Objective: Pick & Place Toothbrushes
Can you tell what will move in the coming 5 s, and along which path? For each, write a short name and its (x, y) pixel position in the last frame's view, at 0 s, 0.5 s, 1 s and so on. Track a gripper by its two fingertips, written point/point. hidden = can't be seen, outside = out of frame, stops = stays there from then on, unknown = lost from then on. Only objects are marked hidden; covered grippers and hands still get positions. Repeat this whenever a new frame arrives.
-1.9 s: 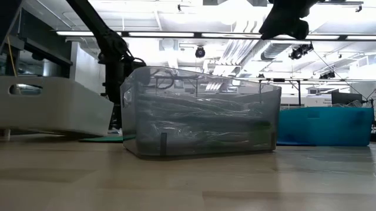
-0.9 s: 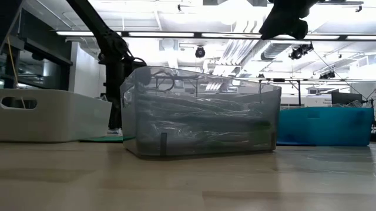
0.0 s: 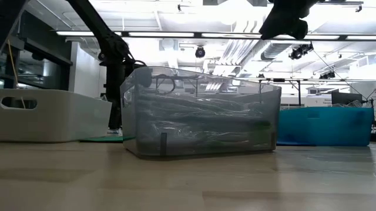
green wrapped toothbrush: hidden hidden (185, 52) (212, 21) (214, 15) (216, 15) (236, 11) (233, 13) (229, 15) (218, 30) (210, 49)
robot's left gripper: (114, 136)/(113, 136) (138, 107)/(138, 107) (189, 38)/(189, 38) outside outside outside (181, 12)/(177, 8) (164, 18)/(160, 14) (135, 16)/(131, 11) (116, 8)/(110, 3) (118, 5)/outside
robot's right gripper: (259, 33)/(260, 38) (258, 33)/(260, 38) (232, 13)/(234, 18) (206, 20)/(213, 28) (206, 20)/(209, 23) (208, 25)/(208, 26) (227, 18)/(228, 20) (235, 3)/(235, 5) (221, 10)/(220, 12) (210, 26)/(210, 27) (222, 69)/(221, 70)

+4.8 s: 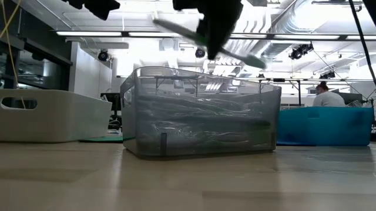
green wrapped toothbrush: (209, 43) (211, 58) (216, 72) (220, 86) (222, 96) stops
robot's left gripper: (118, 5)/outside (118, 5)/outside (117, 5)/outside (117, 5)/outside (119, 8)/(113, 4) (122, 15)/(118, 11) (134, 43)/(133, 41) (124, 78)/(125, 77) (108, 109)/(110, 106) (103, 119)/(103, 117) (85, 114)/(84, 111)
robot's right gripper: (211, 55)/(211, 56) (216, 72)/(216, 74) (214, 86)/(213, 87) (222, 90)/(219, 95) (238, 54)/(233, 69) (245, 11)/(242, 29) (271, 11)/(267, 22) (279, 23)/(276, 33) (268, 33)/(269, 41) (266, 36)/(268, 44) (266, 36)/(268, 44)

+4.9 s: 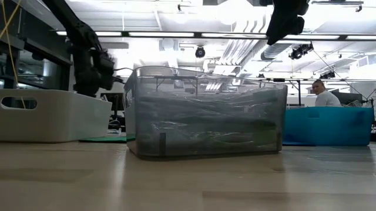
blue wrapped toothbrush: (105, 133) (105, 133) (105, 133) (105, 133) (107, 124) (109, 115) (117, 93) (176, 37) (199, 11) (204, 12) (217, 14)
robot's left gripper: (92, 114)/(92, 112) (75, 115)/(71, 112) (70, 122)/(59, 121) (74, 132)/(63, 132) (73, 133)/(72, 133) (77, 122)/(77, 122) (97, 99)/(97, 99) (164, 57)/(164, 57) (196, 23)/(196, 23) (201, 27)/(201, 27) (201, 28)/(201, 27)
robot's right gripper: (266, 36)/(268, 44) (266, 36)/(267, 44) (268, 35)/(267, 43) (268, 35)/(267, 43) (268, 35)/(267, 43) (271, 33)/(271, 42) (282, 19)/(282, 30) outside/(236, 7) outside/(207, 2) outside/(197, 3) (196, 1)/(196, 1)

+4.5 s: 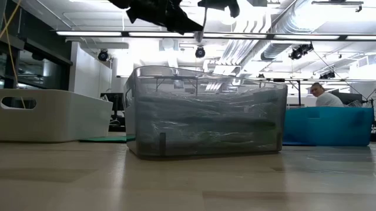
blue wrapped toothbrush: (204, 12) (217, 14) (238, 23) (275, 43) (303, 67) (314, 83) (320, 103) (322, 107) stops
robot's left gripper: (201, 27)/(201, 27) (201, 28)/(201, 27) (177, 36)/(173, 36) (169, 39)/(166, 40) (168, 40)/(165, 41) (165, 43)/(162, 44) (165, 44)/(162, 44) (165, 44)/(162, 44) (165, 44)/(162, 44) (164, 37)/(159, 36) (147, 42)/(141, 39)
robot's right gripper: outside/(197, 3) (196, 1)/(196, 1) (223, 12)/(223, 13) (263, 39)/(263, 40) (285, 85)/(285, 85) (296, 101)/(296, 101) (297, 118)/(297, 118) (295, 120)/(299, 120) (287, 88)/(295, 92) (273, 44)/(279, 53) outside/(239, 16)

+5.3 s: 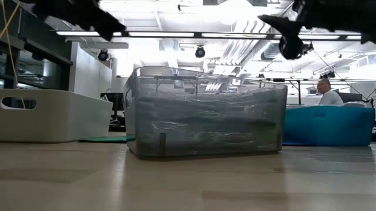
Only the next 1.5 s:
robot's left gripper: (126, 29)/(119, 23) (95, 16)/(87, 10) (97, 42)/(89, 39) (97, 68)/(89, 66)
robot's right gripper: outside/(256, 12) (284, 15)/(277, 32) (284, 18)/(278, 34) (280, 29)/(277, 44)

